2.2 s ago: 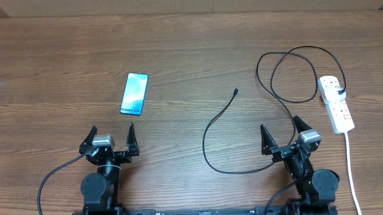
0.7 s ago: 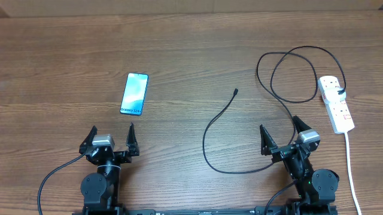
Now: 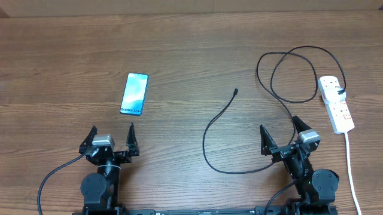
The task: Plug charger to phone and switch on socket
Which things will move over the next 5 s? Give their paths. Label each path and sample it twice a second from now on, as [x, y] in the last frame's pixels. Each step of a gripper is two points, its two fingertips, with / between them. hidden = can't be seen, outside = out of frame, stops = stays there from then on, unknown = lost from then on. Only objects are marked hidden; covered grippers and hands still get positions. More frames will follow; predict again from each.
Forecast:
robot's left gripper: [97, 127]/[130, 126] [96, 127]/[129, 125] [94, 122]/[131, 125] [90, 110]/[131, 117] [117, 102]/[126, 102] [114, 108]/[132, 106] [111, 112]/[135, 109] [111, 113]/[135, 110] [110, 113]/[136, 109] [107, 112]/[134, 107] [107, 106]/[134, 99]

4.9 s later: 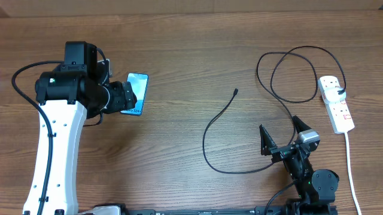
blue-screen smartphone: [134, 94] [134, 94] [134, 94] [134, 94] [134, 94] [140, 101] [145, 103] [146, 103] [149, 104] [155, 106] [168, 109]
robot's left gripper: [107, 107]/[134, 100] [107, 105]/[137, 97] [113, 104]/[142, 100] [121, 95]/[147, 99] [122, 93]/[146, 96] [131, 102]/[149, 104] [133, 98]/[158, 100] [138, 102]/[159, 102] [139, 104]/[162, 104] [145, 108]/[162, 108] [158, 111]/[184, 112]

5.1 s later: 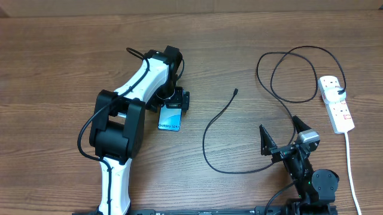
blue-screen smartphone: [171, 110] [171, 110] [169, 109] [169, 109] [176, 110] [195, 111] [208, 111] stops
robot's left gripper: [158, 111]/[184, 111] [158, 111]/[184, 111] [159, 110]/[179, 110] [160, 110]/[178, 110] [163, 110]/[179, 109] [180, 106]/[191, 101] [167, 95]/[191, 88] [190, 95]/[217, 98] [189, 102]/[215, 105] [196, 109]/[223, 111] [197, 110]/[223, 113]

